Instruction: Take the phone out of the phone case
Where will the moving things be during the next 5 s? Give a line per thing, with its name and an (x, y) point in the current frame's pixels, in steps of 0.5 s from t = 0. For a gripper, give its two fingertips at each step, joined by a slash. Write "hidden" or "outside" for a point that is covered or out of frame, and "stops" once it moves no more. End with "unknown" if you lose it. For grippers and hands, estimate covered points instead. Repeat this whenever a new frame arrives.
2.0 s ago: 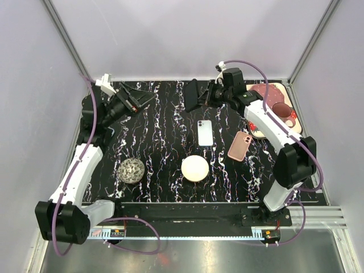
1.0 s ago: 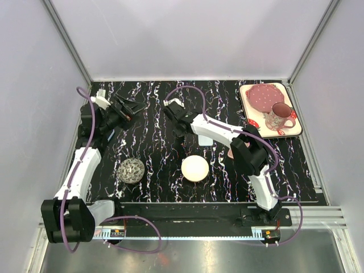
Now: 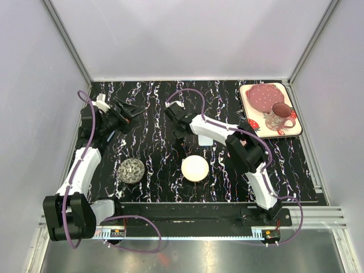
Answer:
left gripper: (145, 109)/(134, 122) (145, 109)/(134, 123) (145, 113)/(135, 126) (162, 125)/(150, 136) (174, 134)/(161, 141) (174, 130)/(164, 136) (172, 118)/(164, 128) stops

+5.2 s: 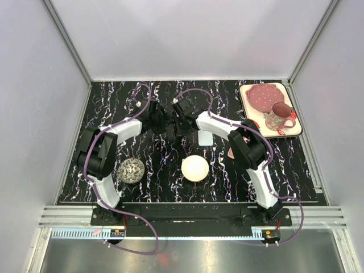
left gripper: (173, 121)/(166, 131) (173, 121)/(167, 129) (164, 129)/(157, 136) (153, 137)/(146, 143) (164, 138)/(155, 143) (173, 137)/(163, 144) (176, 135)/(168, 145) (173, 135)/(169, 147) (173, 135)/(171, 147) (176, 134)/(174, 145) (178, 132)/(175, 141)

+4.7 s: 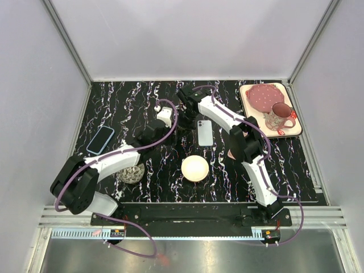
black phone: (176, 130) (178, 130) (177, 129) (178, 129) (179, 130) (179, 126) (168, 105) (172, 105) (177, 108) (180, 109) (180, 109)
black phone case: (178, 129) (181, 130) (188, 132) (189, 130) (189, 127) (189, 124) (196, 105) (217, 99) (219, 102) stops
left gripper: (177, 133)/(174, 143) (179, 131)/(176, 141) (174, 128)/(174, 135) (173, 129)/(173, 134) (176, 131)/(175, 137) (177, 129)/(175, 135) (166, 109)/(168, 113) (171, 108)/(175, 109) (173, 110)/(182, 108) (160, 113)/(167, 113) (122, 129)/(108, 140)
right gripper: (178, 127)/(183, 128) (181, 130)/(185, 131) (188, 134)/(192, 135) (189, 132)/(194, 133) (188, 130)/(193, 131) (189, 128)/(194, 128) (197, 108)/(201, 110) (218, 98)/(223, 101) (223, 94)/(232, 105) (224, 92)/(236, 109) (215, 98)/(224, 115)

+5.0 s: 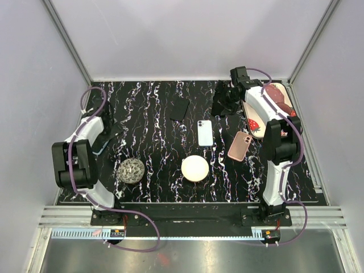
phone in light blue case: (101, 140) (101, 140) (101, 140) (106, 141) (108, 142) (111, 140) (127, 133) (146, 126) (163, 122) (172, 120) (172, 115)
left gripper: (122, 129)/(108, 140) (113, 129)/(101, 138) (109, 128)/(96, 135) (114, 130)/(100, 136) (116, 132)/(101, 138) (117, 132)/(103, 138) (131, 128)/(119, 134) (149, 121)/(140, 128) (160, 114)/(151, 123) (165, 110)/(153, 122) (169, 108)/(160, 118)
right gripper: (216, 98)/(224, 115) (207, 100)/(219, 114) (196, 100)/(211, 112) (190, 103)/(205, 114) (189, 107)/(204, 119) (191, 112)/(206, 123) (180, 116)/(194, 124) (166, 120)/(175, 127) (165, 125)/(168, 131) (171, 127)/(175, 131) (171, 124)/(175, 127)

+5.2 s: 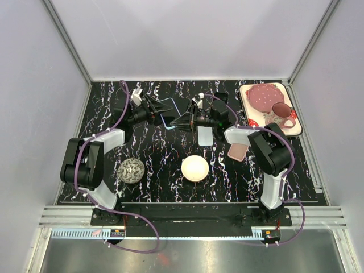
phone in light blue case: (170, 113) (169, 108) (167, 104) (166, 103) (166, 103) (163, 98) (155, 85) (151, 79) (150, 74) (150, 68) (153, 65)
left gripper: (172, 107)/(165, 115) (173, 105)/(166, 110) (171, 101)/(166, 106) (170, 101)/(164, 105) (169, 101)/(164, 105) (166, 96)/(161, 100) (158, 83)/(153, 88) (154, 76)/(150, 82) (152, 70)/(148, 77) (152, 64)/(148, 71) (155, 61)/(151, 68)
right gripper: (170, 123)/(175, 126) (171, 119)/(175, 123) (172, 116)/(176, 120) (174, 114)/(177, 117) (175, 111)/(178, 115) (175, 105)/(177, 110) (171, 91)/(174, 96) (169, 81)/(171, 88) (168, 74)/(169, 81) (170, 68)/(170, 75) (174, 67)/(174, 75)

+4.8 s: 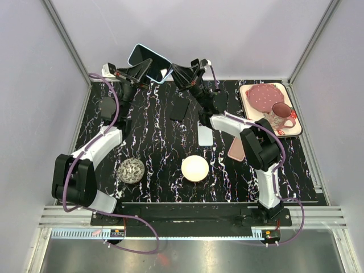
phone in light blue case: (150, 64) (156, 67) (160, 71) (164, 75) (167, 85) (166, 100) (165, 116) (170, 142) (174, 141) (173, 140) (172, 138)
left gripper: (152, 60)/(148, 67) (158, 63)/(154, 70) (163, 68)/(158, 74) (167, 72)/(161, 78) (173, 82)/(166, 87) (166, 102)/(155, 109) (143, 110)/(132, 121) (140, 118)/(127, 130) (143, 124)/(130, 136) (150, 135)/(136, 144) (160, 137)/(146, 147)
right gripper: (171, 64)/(171, 72) (177, 71)/(177, 78) (178, 74)/(180, 81) (179, 77)/(182, 84) (180, 87)/(183, 93) (177, 101)/(180, 106) (171, 115)/(174, 119) (169, 141)/(173, 142) (172, 142)/(176, 143) (171, 140)/(176, 142) (170, 138)/(175, 139)

